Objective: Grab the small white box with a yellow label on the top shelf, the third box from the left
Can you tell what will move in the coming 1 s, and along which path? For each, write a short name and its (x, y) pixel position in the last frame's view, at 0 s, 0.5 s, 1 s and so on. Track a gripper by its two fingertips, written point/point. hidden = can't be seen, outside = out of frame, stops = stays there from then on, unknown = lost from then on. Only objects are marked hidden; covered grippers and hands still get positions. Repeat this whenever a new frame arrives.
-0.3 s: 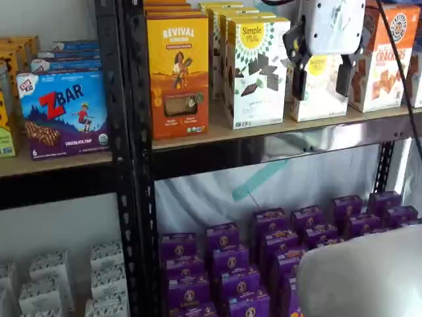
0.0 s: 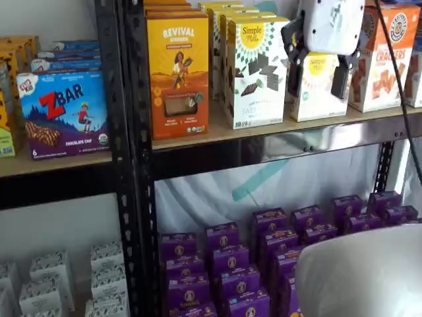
black two-finger gripper: (295, 97)/(338, 98) (296, 100)/(339, 96) (301, 91)/(341, 86)

